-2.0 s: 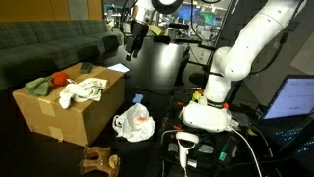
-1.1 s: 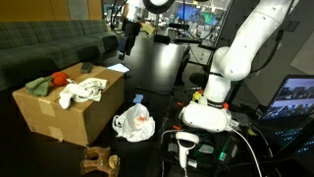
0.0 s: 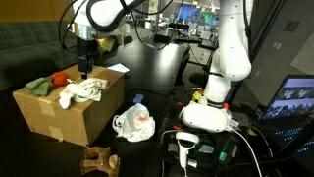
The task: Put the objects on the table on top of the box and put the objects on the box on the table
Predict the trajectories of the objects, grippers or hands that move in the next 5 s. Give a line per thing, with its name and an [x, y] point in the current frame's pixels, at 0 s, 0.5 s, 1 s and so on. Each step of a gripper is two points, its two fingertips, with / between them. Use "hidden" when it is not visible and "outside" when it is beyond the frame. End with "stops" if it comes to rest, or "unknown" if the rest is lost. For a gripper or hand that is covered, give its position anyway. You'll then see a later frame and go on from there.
white cloth: [83, 91] [83, 91] [83, 91] [82, 92] [82, 92] [82, 91] [95, 85] [112, 85] [131, 93] [140, 89] [141, 84]
gripper: [89, 70]/[85, 78] [86, 84]/[81, 91] [87, 87]/[83, 95] [87, 89]/[83, 96] [86, 92]/[84, 94] [87, 91]/[86, 93] [97, 84]/[96, 85] [118, 81]/[116, 82] [140, 90]/[138, 90] [138, 85]/[135, 85] [145, 73]/[143, 72]

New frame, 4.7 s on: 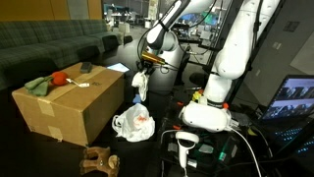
white cloth: [141, 84] [141, 83] [143, 86] [145, 90] [147, 93] stops
gripper: [143, 78]/[140, 77] [144, 75]/[142, 74] [142, 83]/[141, 82] [150, 88]/[149, 88] [151, 90]/[148, 88] [150, 89]/[143, 85] [143, 91]/[133, 87] [141, 97]/[131, 93] [145, 99]/[135, 96] [143, 100]/[134, 97] [145, 102]/[136, 100]

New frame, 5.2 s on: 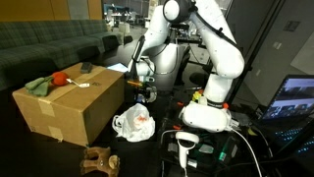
blue sponge: [138, 99] [138, 99] [138, 99] [138, 99] [139, 98] [139, 98] [138, 98] [138, 97] [137, 96] [135, 92] [132, 85]
gripper: [146, 103]/[137, 100] [146, 103]/[137, 100] [144, 102]/[136, 99] [143, 103]/[136, 99] [143, 100]/[136, 95] [141, 99]/[135, 94] [142, 100]/[135, 95] [141, 101]/[135, 97] [139, 100]/[134, 97] [138, 97]/[133, 94] [134, 88]/[129, 85]

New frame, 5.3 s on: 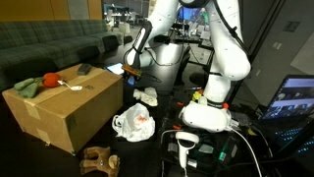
blue sponge: [132, 80] [131, 71] [118, 65] [103, 61] [101, 60] [99, 68] [97, 77] stops
gripper: [134, 84]/[128, 81] [134, 74]/[128, 72] [121, 66]/[113, 65] [106, 63]/[97, 64] [105, 61]/[97, 65] [102, 69]/[95, 73] [101, 77]/[95, 82] [104, 78]/[97, 83] [105, 75]/[95, 83] [100, 69]/[88, 75] [92, 60]/[77, 62]

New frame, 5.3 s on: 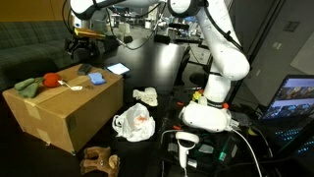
dark grey eraser block: [84, 69] [84, 69] [84, 69] [84, 69] [84, 69] [85, 69] [85, 68] [81, 62] [83, 63] [90, 69] [97, 74]
gripper: [89, 59]/[74, 59] [91, 60]/[76, 60] [91, 65]/[77, 66] [91, 68]/[76, 68] [91, 70]/[76, 70] [90, 71]/[80, 71] [92, 70]/[83, 71] [86, 62]/[77, 64] [85, 63]/[76, 65] [91, 69]/[83, 72] [100, 74]/[92, 78]

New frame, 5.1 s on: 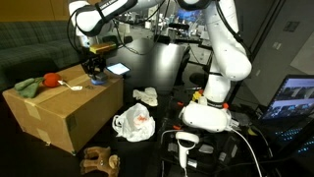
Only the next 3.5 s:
dark grey eraser block: [99, 76] [113, 83] [132, 99] [133, 107] [126, 110] [121, 115] [116, 119] [112, 133]
gripper: [103, 76]/[96, 79] [117, 84]/[111, 88] [137, 98]/[133, 103] [139, 107]/[136, 113] [125, 109]/[122, 114] [121, 114]/[119, 120] [119, 117]/[117, 123] [116, 121]/[111, 127]

